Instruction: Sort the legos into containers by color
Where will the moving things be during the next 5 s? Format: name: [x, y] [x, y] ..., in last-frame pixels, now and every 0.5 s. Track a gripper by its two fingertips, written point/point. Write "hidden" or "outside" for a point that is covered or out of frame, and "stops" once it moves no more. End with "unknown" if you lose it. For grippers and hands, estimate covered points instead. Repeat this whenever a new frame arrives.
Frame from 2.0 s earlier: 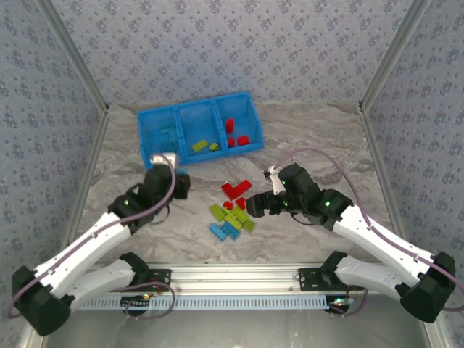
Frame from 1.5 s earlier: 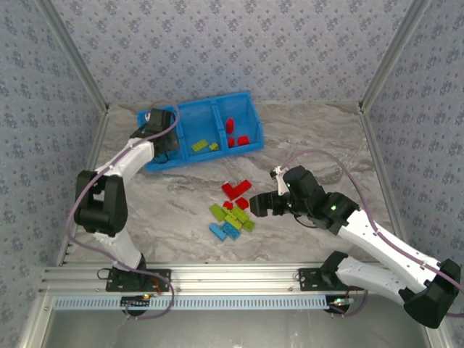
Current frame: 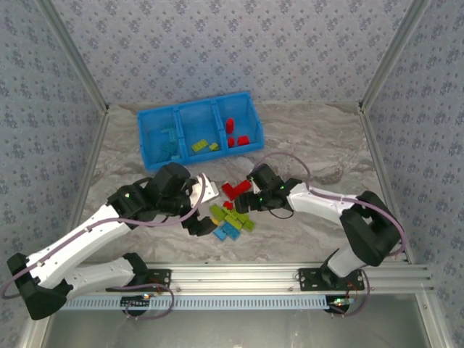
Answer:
robot's left gripper: [205, 196]/[216, 222] [203, 200]/[213, 227] [198, 197]/[210, 223] [185, 183]/[202, 207] [181, 181]/[199, 203] [181, 183]/[200, 203] [206, 202]/[226, 207] [207, 226]/[229, 235] [211, 228]/[225, 237] [207, 211]/[222, 218] [150, 145]/[167, 141]
robot's right gripper: [239, 206]/[259, 203] [240, 204]/[250, 203] [248, 188]/[255, 188] [238, 128]/[246, 127] [232, 129]/[245, 127] [254, 150]/[271, 147] [266, 192]/[285, 189] [266, 195]/[285, 193] [263, 197]/[282, 195] [250, 212]/[268, 207] [258, 202]/[278, 198]

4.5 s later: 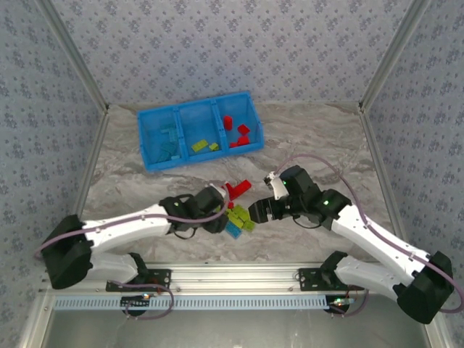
long red brick: [229, 191] [229, 191] [229, 191] [229, 191] [229, 191] [229, 191] [231, 193] hidden hidden [231, 136] [231, 136]
robot's left gripper: [208, 212]/[222, 219] [151, 146]/[167, 142] [150, 130]/[167, 125] [149, 126]/[173, 120] [200, 180]/[216, 205] [194, 188]/[207, 215] [194, 190]/[206, 217] [190, 189]/[204, 215] [187, 186]/[202, 212] [185, 182]/[201, 207] [185, 182]/[201, 207]
robot's right gripper: [250, 213]/[268, 208] [258, 202]/[277, 198] [260, 201]/[280, 198] [257, 200]/[277, 198] [246, 201]/[266, 199] [220, 191]/[239, 183] [224, 191]/[232, 187] [241, 145]/[249, 144] [232, 124]/[242, 123] [238, 123]/[255, 122] [250, 177]/[269, 183]

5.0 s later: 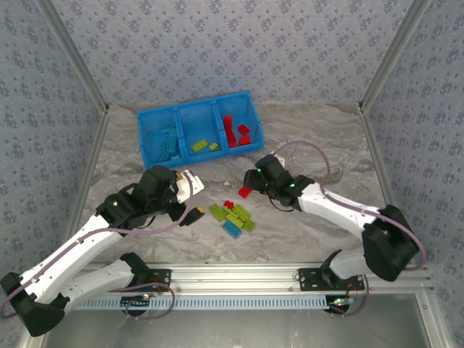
long red brick: [246, 189] hidden hidden hidden hidden hidden [238, 132] stops
lime green brick: [218, 212] [218, 212] [218, 212] [218, 212] [218, 212] [218, 212] [218, 212] [216, 215] [215, 218] [209, 223] [207, 220]
robot's left gripper: [185, 182]/[201, 207] [185, 182]/[201, 207] [186, 183]/[201, 207] [185, 183]/[201, 208] [185, 183]/[201, 208] [184, 182]/[201, 207] [182, 181]/[201, 202] [190, 215]/[211, 210] [208, 215]/[219, 211] [201, 219]/[208, 217] [195, 175]/[202, 173]
robot's right gripper: [250, 178]/[269, 183] [241, 183]/[259, 189] [250, 190]/[258, 192] [254, 158]/[261, 159] [234, 118]/[245, 117] [239, 130]/[256, 128] [261, 164]/[284, 159] [266, 187]/[289, 186] [266, 187]/[289, 188] [265, 187]/[287, 189] [259, 191]/[281, 190]

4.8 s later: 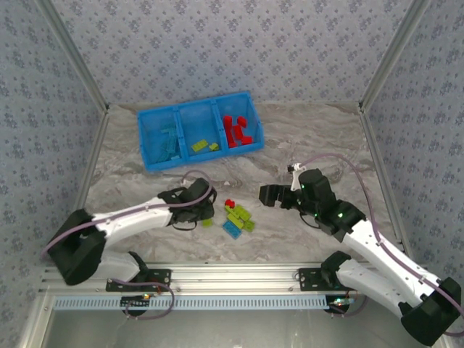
lime green brick: [207, 220] hidden hidden hidden [204, 125] stops
robot's left gripper: [201, 211]/[208, 209] [191, 127]/[198, 125] [190, 118]/[205, 115] [202, 157]/[219, 167] [195, 197]/[207, 223] [190, 200]/[202, 228] [191, 200]/[203, 229] [185, 194]/[200, 221] [186, 193]/[200, 220] [181, 189]/[200, 211] [194, 213]/[211, 204]
robot's right gripper: [261, 190]/[283, 190] [258, 191]/[280, 190] [258, 192]/[280, 191] [236, 202]/[259, 197] [221, 196]/[240, 197] [221, 201]/[235, 202] [227, 201]/[235, 201] [243, 149]/[251, 150] [233, 119]/[248, 120] [250, 138]/[272, 137] [268, 190]/[290, 189]

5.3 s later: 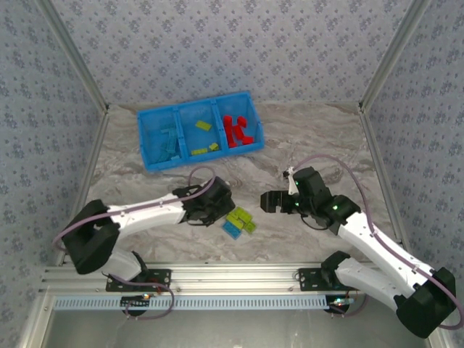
lime green brick: [231, 213] [227, 211] [224, 210] hidden [203, 136] hidden [204, 133] [204, 133] [204, 133] hidden [204, 133]
lime green brick: [243, 215] [243, 215] [243, 215] [243, 215] [243, 215] [243, 215] hidden hidden [208, 145] [198, 134] hidden
robot's left gripper: [216, 216]/[229, 207] [224, 213]/[229, 210] [220, 196]/[223, 195] [200, 124]/[203, 123] [195, 122]/[203, 118] [218, 168]/[226, 176] [206, 199]/[213, 225] [192, 195]/[201, 224] [175, 184]/[192, 211] [174, 180]/[192, 205] [177, 181]/[195, 206]
robot's right gripper: [263, 200]/[284, 200] [262, 202]/[283, 203] [259, 204]/[281, 204] [259, 204]/[280, 204] [258, 205]/[280, 206] [244, 213]/[266, 210] [238, 218]/[251, 213] [236, 193]/[242, 190] [195, 142]/[202, 138] [199, 143]/[209, 138] [210, 149]/[222, 143]

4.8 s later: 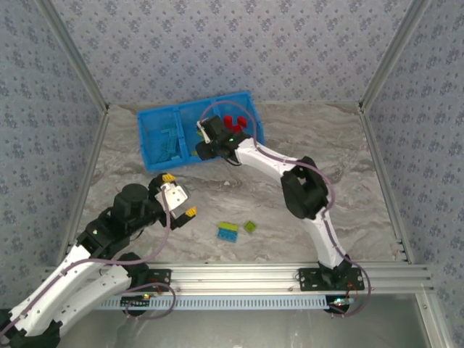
lime green brick: [228, 226] [228, 226] [228, 226] hidden hidden hidden hidden hidden hidden hidden [196, 138]
robot's left gripper: [176, 180]/[194, 206] [176, 178]/[197, 200] [194, 193]/[219, 196] [211, 218]/[237, 221] [220, 221]/[241, 226] [222, 222]/[237, 226] [205, 147]/[221, 147] [191, 129]/[208, 128] [192, 128]/[215, 128] [235, 195]/[255, 207] [241, 223]/[255, 237]
robot's right gripper: [202, 149]/[212, 144] [243, 170]/[259, 161] [270, 210]/[288, 204] [268, 215]/[289, 212] [269, 215]/[291, 213] [268, 216]/[290, 215] [264, 211]/[286, 209] [266, 210]/[288, 209] [265, 210]/[287, 209] [266, 209]/[289, 209] [270, 212]/[293, 214]

